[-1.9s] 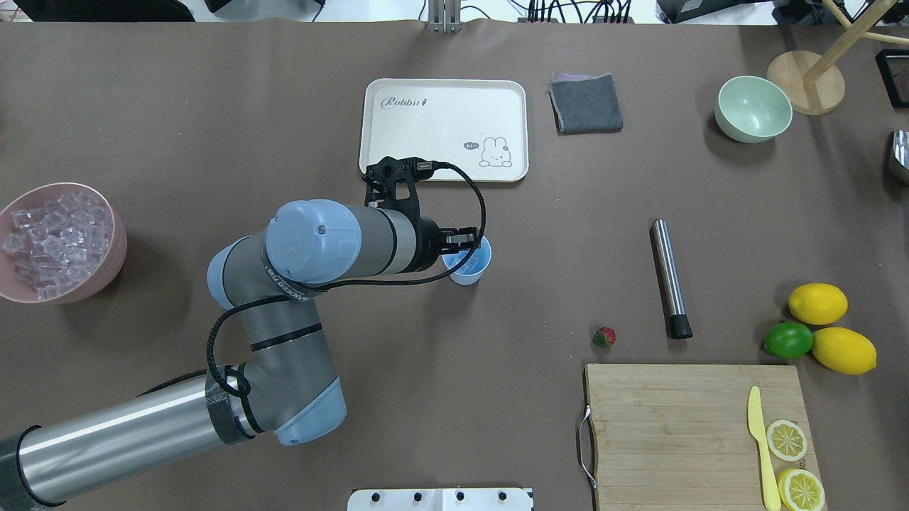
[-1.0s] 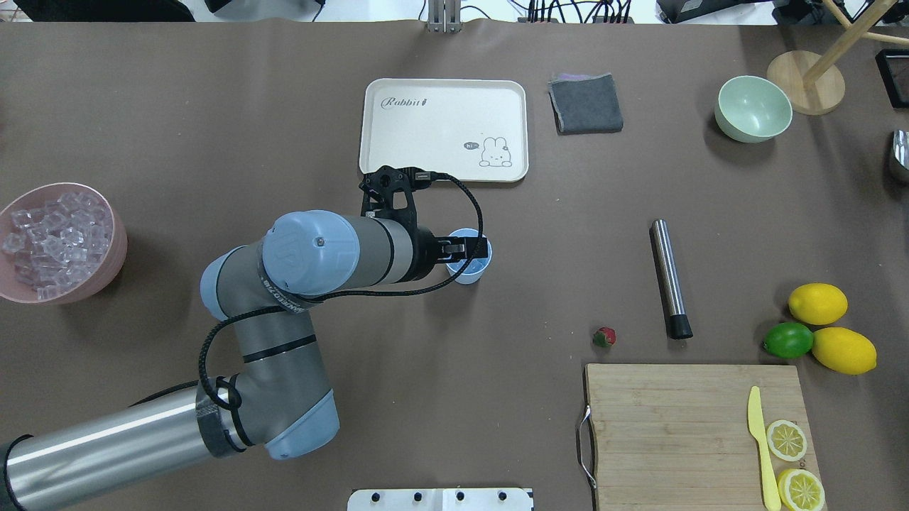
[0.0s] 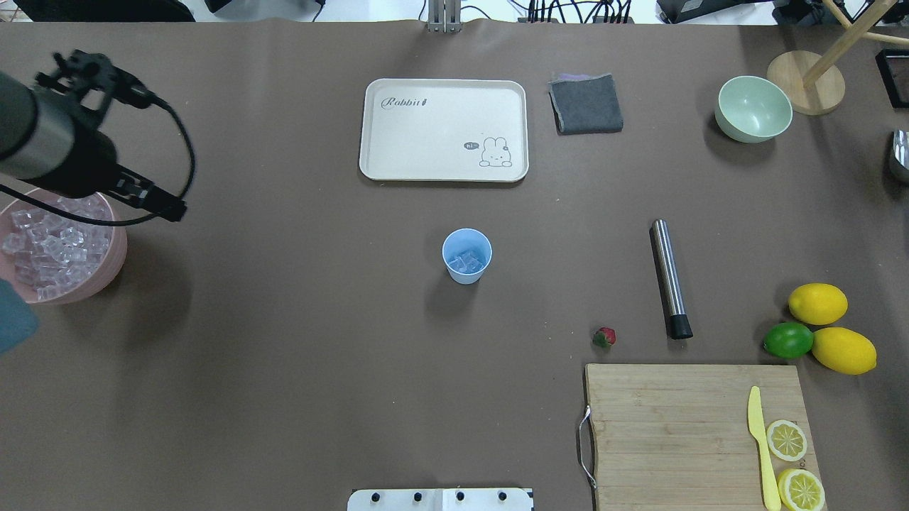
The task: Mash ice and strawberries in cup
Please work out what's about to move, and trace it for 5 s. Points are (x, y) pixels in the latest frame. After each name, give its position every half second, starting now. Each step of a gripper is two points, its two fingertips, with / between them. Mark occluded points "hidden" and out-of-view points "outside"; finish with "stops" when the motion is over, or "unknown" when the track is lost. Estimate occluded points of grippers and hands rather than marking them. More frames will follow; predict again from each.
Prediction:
robot's left gripper: (119, 184)/(175, 212) outside outside outside outside stops
robot's right gripper: outside outside (773, 182)/(829, 195) (638, 219)/(693, 226) (602, 259)/(657, 260) (587, 302)/(641, 302) (581, 329)/(636, 329) (578, 334)/(629, 333) (579, 338)/(628, 337) (591, 342)/(613, 342) (568, 316)/(588, 316)

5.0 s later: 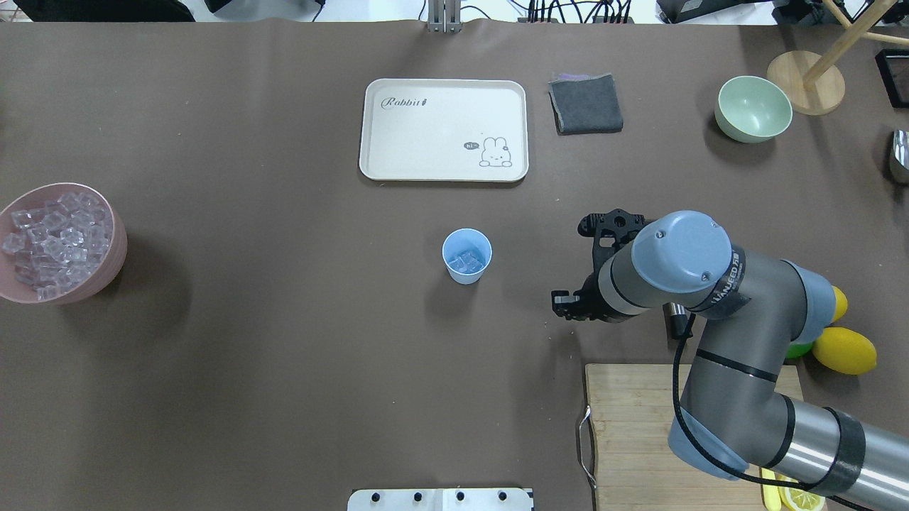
red strawberry: hidden hidden (501, 207) hidden (453, 260) (460, 263) stops
robot's right gripper: (570, 319)/(590, 319) (528, 252)/(549, 254) (476, 206)/(496, 212) (460, 240)/(480, 245) (450, 250)/(481, 258) (449, 252)/(506, 266) (519, 230)/(578, 243) (632, 198)/(697, 197) (707, 212)/(768, 204) (729, 234)/(789, 231) (689, 250)/(746, 248)

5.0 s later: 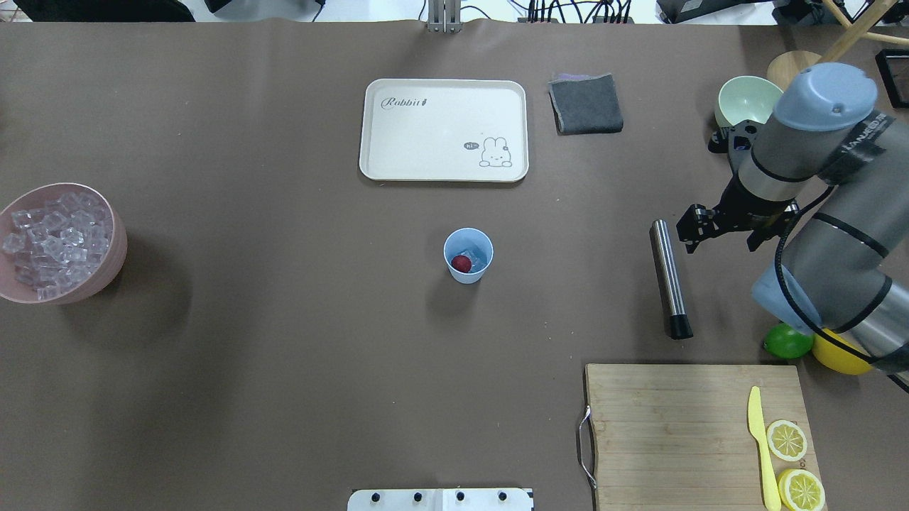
steel muddler with black tip: (670, 280) (670, 280) (670, 280) (670, 280) (670, 280) (670, 280) (669, 280) (662, 267) (648, 232) (634, 198) (602, 178)
robot's right gripper: (692, 249)/(750, 247) (653, 242)/(705, 239) (644, 240)/(695, 238) (643, 247)/(690, 245) (643, 252)/(685, 250) (642, 256)/(683, 254) (646, 259)/(681, 257) (651, 259)/(666, 258) (644, 241)/(659, 240) (640, 189)/(656, 187) (578, 139)/(596, 134)

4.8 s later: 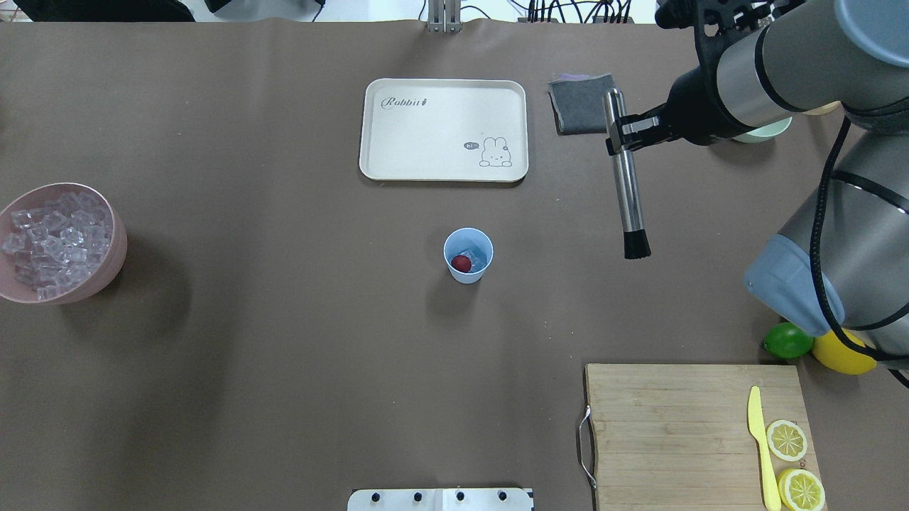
steel muddler with black tip: (625, 175) (557, 184) (489, 194) (459, 200) (466, 205) (467, 208) (461, 205) (460, 185) (472, 198) (465, 184) (458, 167)
robot's right gripper: (611, 151)/(628, 147) (519, 144)/(537, 137) (448, 174)/(465, 164) (443, 189)/(459, 177) (455, 195)/(469, 184) (459, 205)/(472, 195) (440, 182)/(455, 171) (447, 174)/(463, 163) (465, 194)/(479, 184) (452, 171)/(467, 160) (446, 162)/(462, 152)

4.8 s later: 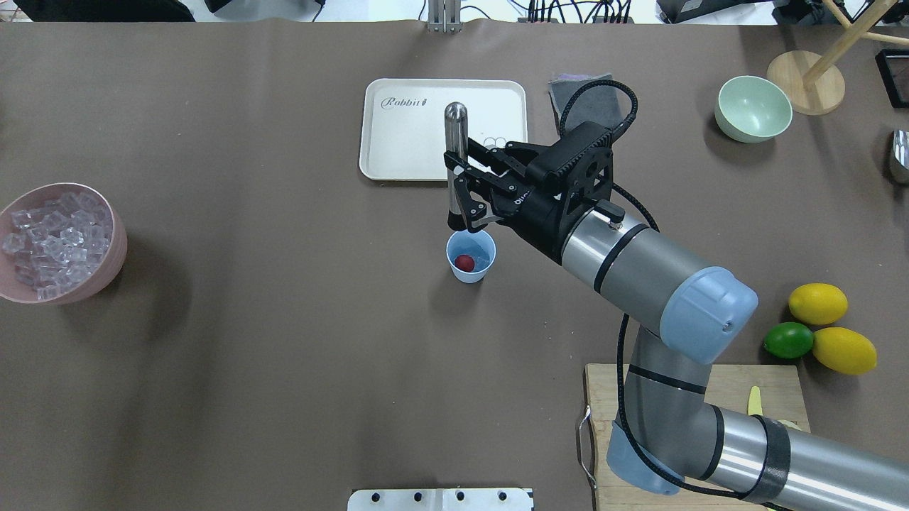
steel muddler with black tip: (457, 168) (460, 167) (463, 166) (466, 165) (494, 159) (599, 194) (642, 225) (680, 256) (675, 288) (676, 283) (681, 269)
robot's right gripper: (445, 156)/(461, 145) (458, 188)/(472, 179) (458, 184)/(472, 175) (458, 145)/(475, 137) (509, 135)/(528, 133) (592, 163)/(610, 168) (656, 211)/(673, 214) (671, 248)/(687, 248) (660, 264)/(675, 263) (659, 260)/(674, 259) (668, 244)/(683, 244)

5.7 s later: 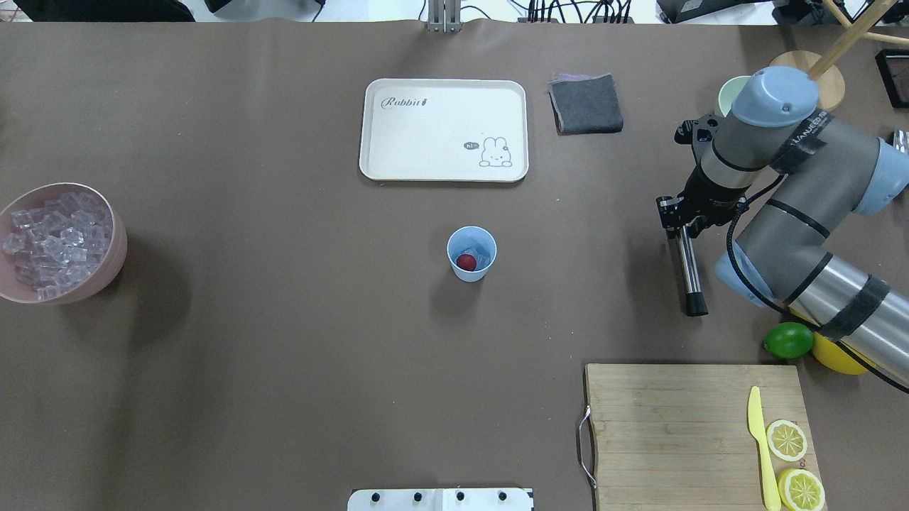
robot's right gripper: (669, 236)/(691, 235) (663, 214)/(714, 213) (712, 161)/(769, 160) (873, 159)/outside outside outside outside outside outside outside outside

